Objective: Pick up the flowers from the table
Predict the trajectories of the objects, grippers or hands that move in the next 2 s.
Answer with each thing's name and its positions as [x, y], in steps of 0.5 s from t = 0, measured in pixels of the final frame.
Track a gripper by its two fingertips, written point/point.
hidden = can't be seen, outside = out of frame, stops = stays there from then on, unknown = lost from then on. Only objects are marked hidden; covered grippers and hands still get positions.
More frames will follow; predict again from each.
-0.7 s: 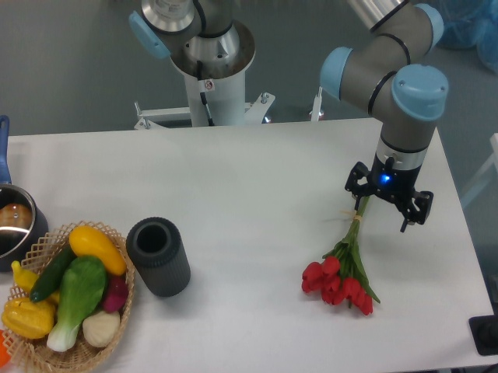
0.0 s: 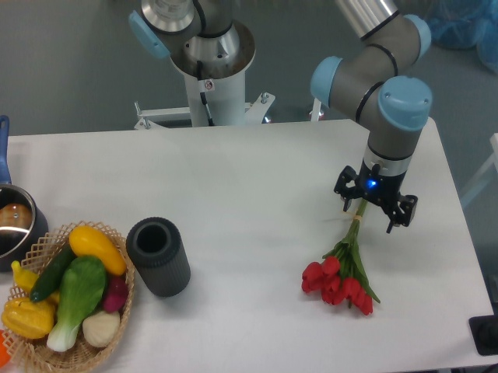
gripper: [390, 231]/[350, 211] [383, 228]/[344, 209] [365, 240]/[327, 222] [363, 259]/[324, 242] [344, 261]/[344, 261]

